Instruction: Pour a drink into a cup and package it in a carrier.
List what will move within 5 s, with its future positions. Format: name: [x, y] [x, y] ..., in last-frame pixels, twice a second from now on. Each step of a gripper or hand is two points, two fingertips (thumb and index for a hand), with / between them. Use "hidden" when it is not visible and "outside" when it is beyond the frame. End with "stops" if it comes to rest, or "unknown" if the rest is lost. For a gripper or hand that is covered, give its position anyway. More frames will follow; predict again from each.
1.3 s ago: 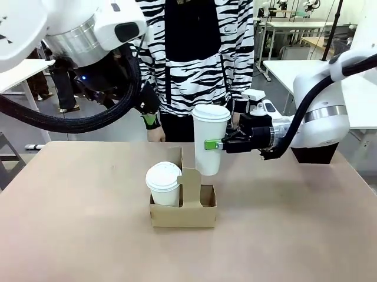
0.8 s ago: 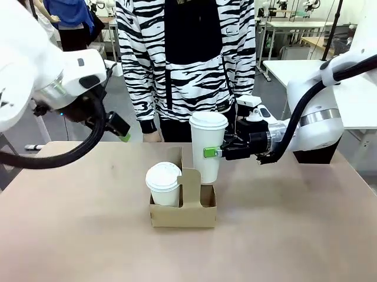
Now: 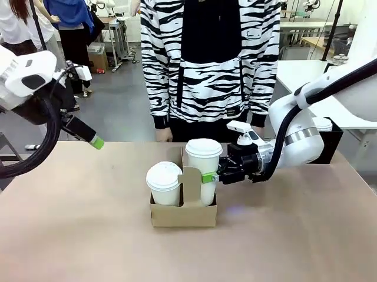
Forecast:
white lidded paper cup: [203, 172] [206, 180] [209, 188] [209, 189] [209, 189] [209, 189] [209, 189] [209, 189] [209, 189] [209, 184] [208, 179]
white lidded paper cup: [166, 190] [168, 191] [171, 193] [172, 193] [173, 192] [173, 192] [173, 192] [173, 192] [173, 192] [172, 188] [171, 183]
brown cardboard cup carrier: [183, 197] [186, 198] [190, 199] [190, 199] [190, 199] [190, 199] [190, 199] [190, 199] [190, 199] [190, 195] [189, 189]
hand on the left: [170, 142]/[165, 146] [174, 141]/[169, 146] [177, 141]/[172, 146] [178, 141]/[173, 146] [177, 141]/[173, 146] [176, 141]/[172, 146] [176, 141]/[172, 146] [178, 136]/[175, 141] [183, 122]/[183, 128] [189, 132]/[188, 141] [194, 148]/[192, 161]
hand on the right: [252, 139]/[254, 143] [251, 139]/[253, 143] [249, 139]/[252, 143] [248, 139]/[251, 143] [248, 140]/[251, 143] [247, 140]/[250, 143] [247, 140]/[250, 143] [248, 140]/[251, 143] [247, 140]/[250, 143] [246, 138]/[246, 141] [244, 135]/[241, 140]
robot's right gripper: [190, 168]/[202, 178] [193, 181]/[206, 192] [196, 190]/[214, 203] [204, 181]/[223, 197] [236, 157]/[250, 174] [284, 144]/[283, 157] [321, 138]/[308, 145] [318, 136]/[306, 144] stops

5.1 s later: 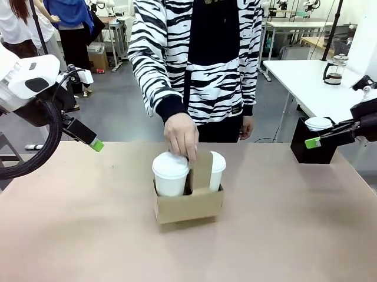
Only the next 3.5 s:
white lidded paper cup: [208, 178] [213, 137] [240, 107] [267, 80] [293, 74] [319, 69] [350, 72] [352, 72]
white lidded paper cup: [171, 182] [187, 143] [232, 112] [265, 84] [301, 78] [337, 72] stops
brown cardboard cup carrier: [188, 188] [200, 151] [235, 121] [263, 90] [295, 84] [326, 77] [342, 75] [344, 76]
hand on the left: [196, 151]/[193, 165] [203, 109]/[210, 117] [244, 84]/[253, 89] [274, 59]/[279, 63] [306, 56]/[311, 57] [339, 52]/[343, 51] [353, 51]/[358, 53] [355, 50]/[360, 52]
hand on the right: [243, 135]/[240, 139] [234, 124]/[231, 128] outside [227, 99]/[225, 103] outside outside outside outside

